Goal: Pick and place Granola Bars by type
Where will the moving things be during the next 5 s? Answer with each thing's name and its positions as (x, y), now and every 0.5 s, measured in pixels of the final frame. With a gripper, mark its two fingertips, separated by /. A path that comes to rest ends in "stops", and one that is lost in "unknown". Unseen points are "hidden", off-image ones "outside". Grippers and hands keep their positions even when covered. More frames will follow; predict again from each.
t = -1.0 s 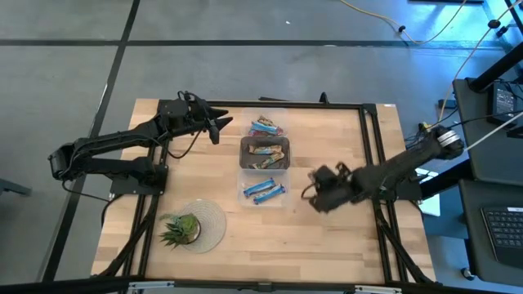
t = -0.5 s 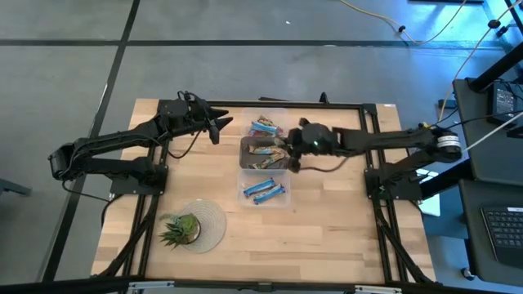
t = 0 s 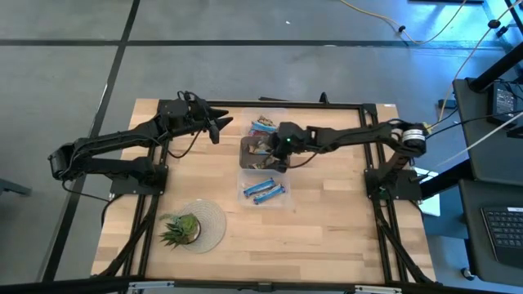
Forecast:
tan and teal granola bar: (264, 148) (262, 149) (261, 151) (261, 153) (260, 157) stops
robot's left gripper: (229, 112)/(232, 118) (229, 112)/(232, 118) (229, 112)/(232, 118) (229, 112)/(232, 118) (229, 112)/(232, 118) (229, 115)/(232, 121) (205, 124)/(206, 131) (199, 125)/(202, 131) (203, 132)/(205, 139) stops
robot's right gripper: (267, 151)/(268, 148) (265, 153)/(265, 149) (261, 151)/(260, 147) (260, 152)/(260, 148) (261, 153)/(260, 149) (263, 151)/(263, 141) (288, 153)/(290, 143) (316, 159)/(317, 150) (327, 159)/(328, 150) (333, 157)/(333, 148) (334, 157)/(335, 148)

